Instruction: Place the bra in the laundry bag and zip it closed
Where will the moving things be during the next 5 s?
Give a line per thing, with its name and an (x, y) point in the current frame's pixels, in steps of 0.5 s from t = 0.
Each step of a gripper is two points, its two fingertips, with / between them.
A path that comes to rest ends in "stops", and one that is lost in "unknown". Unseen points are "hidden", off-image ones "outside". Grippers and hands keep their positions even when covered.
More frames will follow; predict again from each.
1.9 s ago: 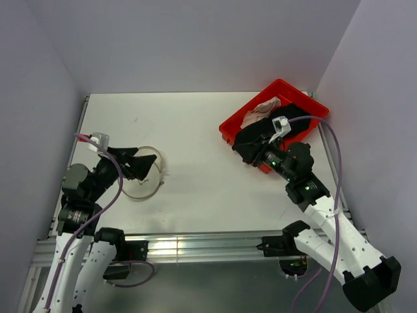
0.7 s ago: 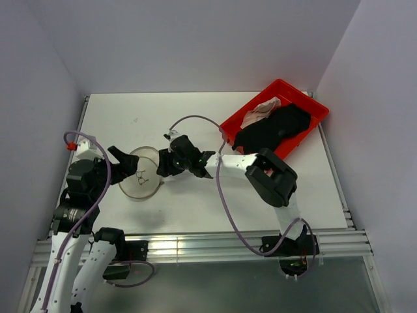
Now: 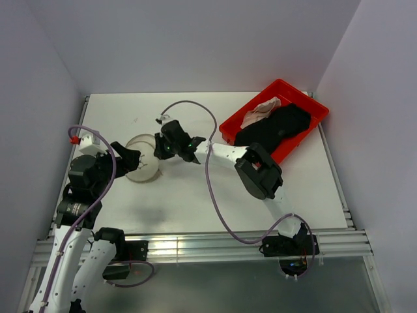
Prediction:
white mesh laundry bag: (142, 158) (143, 157) (143, 156) (143, 156) (145, 154) (145, 154) (145, 154) (145, 154) (145, 153) (145, 153) (159, 159)
robot's left gripper: (120, 157)/(138, 151) (117, 154)/(132, 148) (122, 171)/(128, 165) (125, 182)/(132, 172) (126, 170)/(129, 166) (128, 159)/(128, 159) (126, 167)/(131, 162) (124, 166)/(128, 160) (126, 160)/(126, 160) (142, 154)/(142, 154) (179, 162)/(185, 163)
robot's right gripper: (155, 154)/(157, 153) (153, 158)/(158, 155) (176, 169)/(179, 167) (194, 169)/(197, 166) (193, 170)/(197, 168) (193, 170)/(197, 168) (193, 169)/(197, 167) (193, 170)/(197, 167) (193, 171)/(197, 169) (193, 171)/(197, 169) (202, 164)/(207, 163)

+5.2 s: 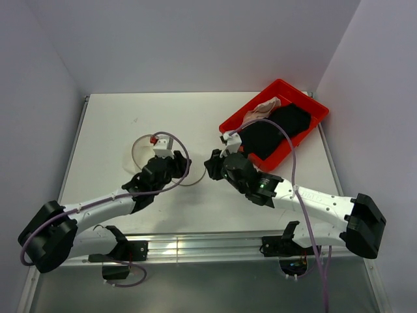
white mesh laundry bag: (164, 161) (165, 161) (163, 160) (162, 161) (166, 165) (167, 169) stops
pink bra: (261, 113) (261, 113) (261, 113) (261, 113) (261, 113) (261, 113) (261, 113) (261, 113) (261, 113) (259, 113) (256, 106)
robot's left gripper: (180, 159)/(190, 159) (127, 153)/(135, 147) (132, 159)/(136, 157) (135, 160)/(135, 160) (138, 160)/(138, 160) (130, 171)/(140, 163) (138, 158)/(151, 152) (174, 161)/(189, 162) (179, 159)/(194, 163) stops
robot's right gripper: (205, 162)/(209, 161) (202, 167)/(210, 165) (203, 173)/(211, 171) (197, 170)/(208, 169) (202, 169)/(202, 169) (203, 172)/(206, 171) (216, 136)/(230, 135) (266, 103)/(280, 111) (269, 90)/(281, 98) (272, 97)/(272, 97) (268, 91)/(268, 91)

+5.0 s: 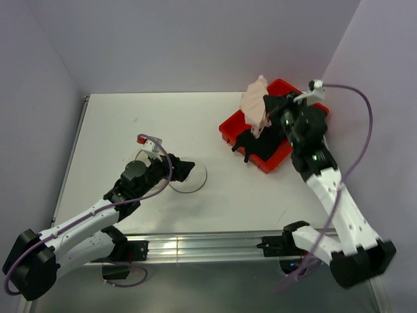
pink bra: (256, 106) (239, 179) (235, 203) (236, 203) (234, 202) (225, 199) (220, 194) (221, 165) (217, 165) (217, 166) (216, 160)
robot's left gripper: (179, 158)/(194, 163) (178, 156)/(193, 160) (206, 166)/(221, 171) (230, 180)/(243, 189) (240, 188)/(241, 189) (229, 183)/(229, 183) (220, 174)/(225, 177) (198, 166)/(212, 178) (194, 169)/(208, 181) (205, 176)/(205, 176) (200, 157)/(200, 157)
robot's right gripper: (267, 95)/(267, 95) (252, 172)/(263, 174) (255, 175)/(269, 179) (258, 174)/(267, 176) (259, 173)/(267, 175) (246, 174)/(263, 177) (237, 175)/(237, 175) (234, 145)/(234, 145) (231, 145)/(231, 145) (227, 148)/(227, 148) (230, 149)/(230, 149)

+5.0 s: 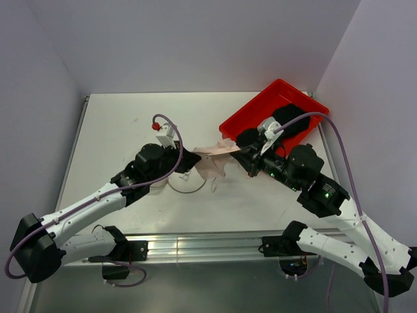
pink bra: (216, 160) (213, 159) (201, 157) (198, 156) (201, 164) (203, 169) (214, 171) (215, 176) (215, 186) (216, 184) (213, 172)
robot's left gripper: (200, 157)/(200, 157) (202, 155)/(202, 155) (192, 142)/(192, 142) (191, 146)/(191, 146) (203, 150)/(203, 150) (205, 154)/(205, 154) (207, 159)/(207, 159) (207, 168)/(207, 168) (206, 176)/(206, 176) (201, 176)/(202, 176) (147, 147)/(162, 144)
robot's right gripper: (230, 150)/(230, 150) (223, 153)/(223, 153) (207, 172)/(217, 165) (203, 167)/(220, 153) (206, 173)/(219, 150) (202, 176)/(215, 154) (203, 172)/(216, 152) (204, 172)/(218, 152) (204, 185)/(213, 164) (207, 182)/(210, 176) (209, 167)/(210, 166)

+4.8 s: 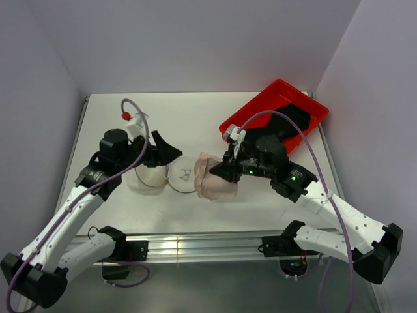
white mesh laundry bag: (167, 171) (167, 171) (167, 171) (171, 170) (181, 170) (179, 171) (174, 176) (182, 186) (184, 191) (182, 181) (188, 180)
pink bra: (216, 177) (208, 162) (203, 159) (198, 146) (185, 144) (174, 165) (166, 170) (173, 177) (175, 184) (171, 178) (174, 178)
robot's left gripper: (169, 153)/(181, 152) (128, 159)/(141, 153) (130, 165)/(135, 162) (146, 162)/(146, 162) (158, 157)/(158, 157) (160, 160)/(160, 160) (164, 160)/(164, 160) (167, 160)/(167, 160) (178, 164)/(178, 164) (173, 176)/(173, 176) (166, 177)/(166, 177)
robot's right gripper: (210, 170)/(211, 168) (207, 153)/(208, 151) (206, 148)/(207, 147) (202, 138)/(203, 138) (190, 134)/(191, 134) (176, 159)/(177, 159) (160, 166)/(161, 165) (171, 176)/(172, 176) (172, 177)/(173, 176) (171, 165)/(172, 165) (171, 171)/(188, 171)

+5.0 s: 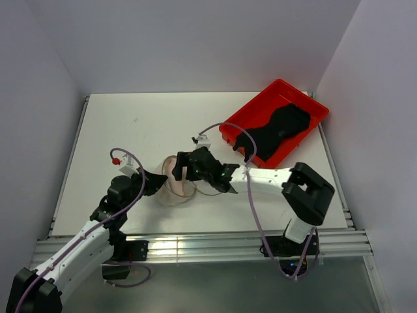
white mesh laundry bag: (189, 180) (190, 180) (190, 180) (193, 171) (187, 157) (161, 159) (154, 149) (156, 160) (156, 164) stops
pink bra: (175, 178) (175, 178) (175, 178) (177, 171) (178, 162) (157, 162) (148, 155) (143, 162) stops
robot's left gripper: (166, 176)/(166, 176) (164, 176)/(164, 176) (164, 177)/(164, 177) (164, 169)/(164, 169) (163, 150)/(163, 150) (145, 148)/(145, 148) (123, 160)/(125, 158) (118, 164)/(128, 154) (135, 158)/(146, 155) (148, 163)/(158, 165) (150, 164)/(160, 167)
robot's right gripper: (173, 171)/(191, 170) (221, 173)/(230, 172) (227, 176)/(231, 176) (235, 159)/(235, 159) (219, 130)/(219, 130) (186, 144)/(186, 144) (179, 137)/(179, 137) (175, 142)/(192, 140) (251, 117)/(267, 123) (275, 131)/(289, 139) (282, 131)/(282, 131)

